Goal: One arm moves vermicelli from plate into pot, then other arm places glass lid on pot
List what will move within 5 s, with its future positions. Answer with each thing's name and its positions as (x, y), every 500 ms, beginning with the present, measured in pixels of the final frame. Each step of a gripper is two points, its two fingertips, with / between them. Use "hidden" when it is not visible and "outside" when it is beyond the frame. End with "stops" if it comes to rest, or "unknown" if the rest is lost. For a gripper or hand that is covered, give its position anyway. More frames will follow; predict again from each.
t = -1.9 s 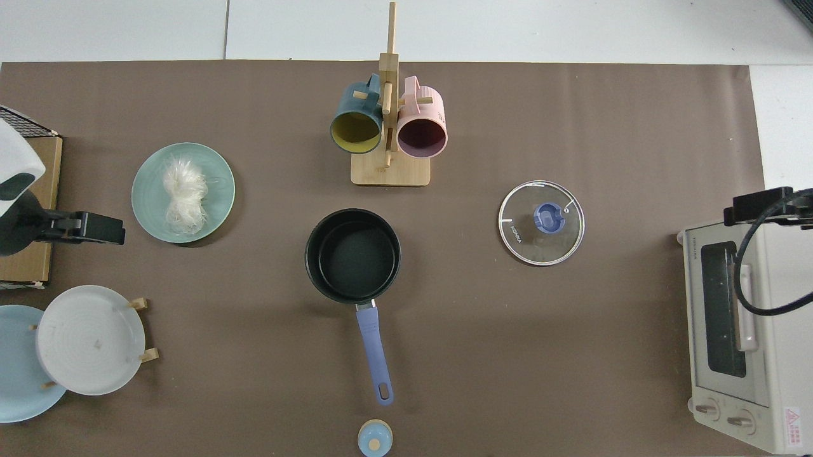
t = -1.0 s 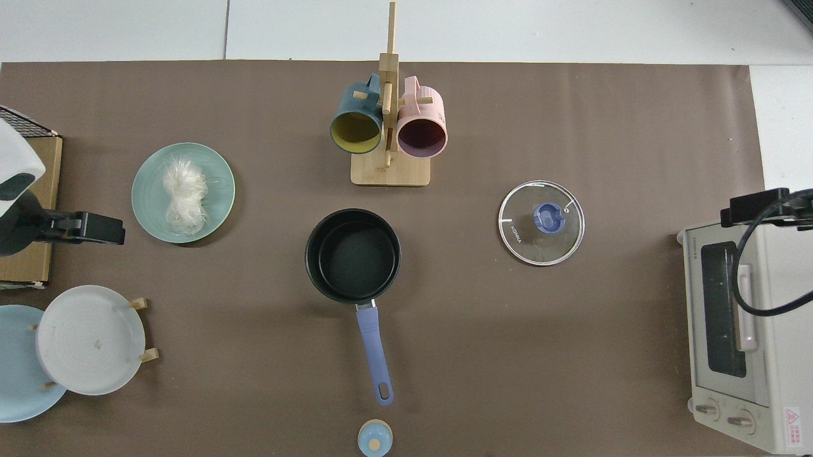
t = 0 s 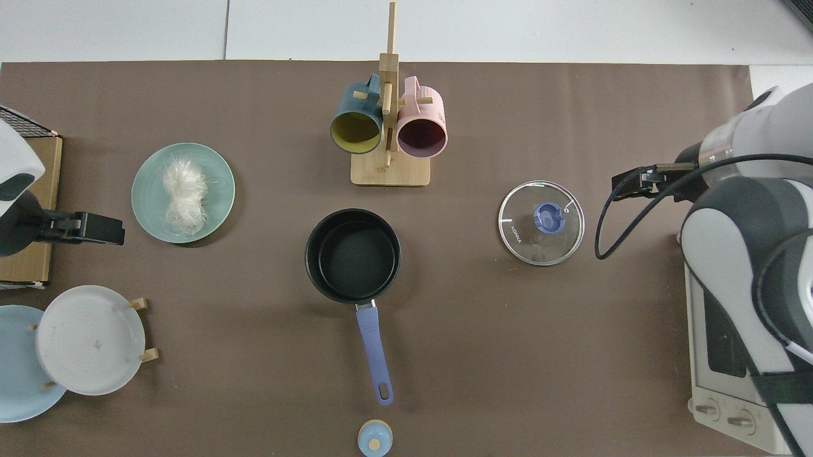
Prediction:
white vermicelli bundle: (185, 196) (185, 196) (185, 196) (185, 196) (186, 196) (191, 193) (239, 215) (326, 252) (354, 264) (357, 265) (358, 258)
glass lid with blue knob: (541, 222) (541, 222) (541, 222) (541, 222) (541, 222) (544, 219) (556, 199) (603, 208) (612, 218) (589, 246) (547, 275)
robot's left gripper: (118, 237)/(50, 236) (143, 174)/(84, 190) (182, 159)/(136, 182) (197, 164)/(155, 186) (207, 177)/(171, 195) (194, 167)/(174, 174) (256, 191)/(231, 197) (348, 230)/(325, 235) (371, 243)/(351, 247) (372, 253)/(353, 256) (368, 229)/(327, 238)
robot's right gripper: (676, 196)/(618, 195) (607, 203)/(557, 199) (587, 222)/(541, 218) (575, 220)/(531, 217) (570, 222)/(527, 219) (557, 222)/(535, 222) (567, 198)/(545, 198) (623, 209)/(596, 210) (628, 218)/(601, 220) (604, 246)/(578, 248) (561, 276)/(534, 277)

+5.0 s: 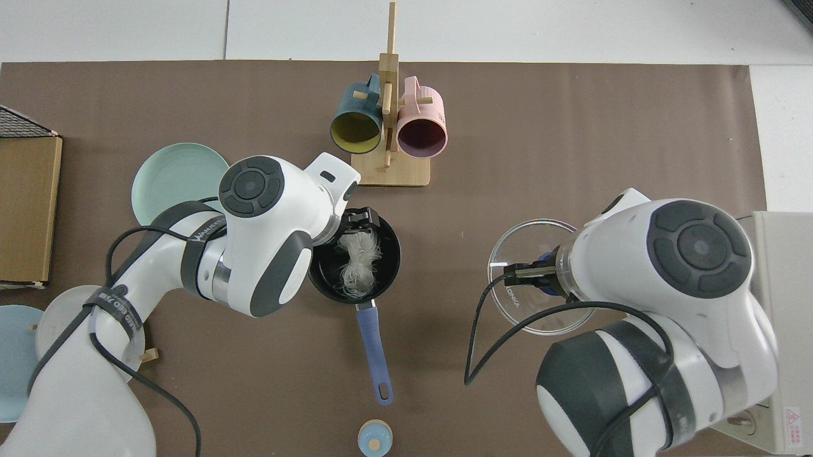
glass lid with blue knob: (545, 277) (504, 281) (426, 286) (366, 261) (354, 255) stops
robot's left gripper: (366, 225)/(323, 235) (292, 187)/(235, 196) (183, 206)/(115, 207) (174, 209)/(108, 209) (174, 208)/(109, 210) (162, 207)/(97, 210) (152, 208)/(87, 213) stops
robot's right gripper: (561, 276)/(534, 277) (520, 282)/(494, 280) (436, 288)/(411, 283) (374, 266)/(351, 259) (363, 254)/(341, 245) (360, 255)/(340, 247) (365, 259)/(344, 250) (365, 259)/(345, 250) (365, 258)/(345, 249) (374, 259)/(334, 241) (378, 246)/(328, 222)

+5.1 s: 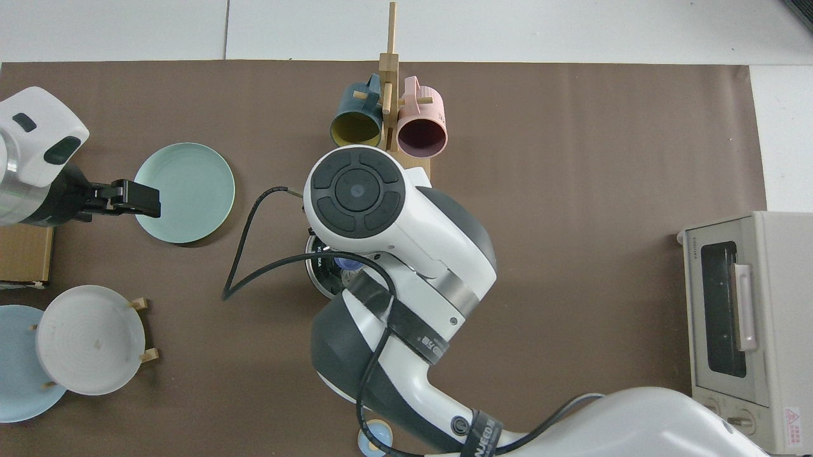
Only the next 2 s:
robot's right gripper: (386, 242)/(334, 216) (477, 237)/(421, 216) (636, 213)/(571, 204) (748, 203)/(682, 199) (795, 217)/(725, 210)

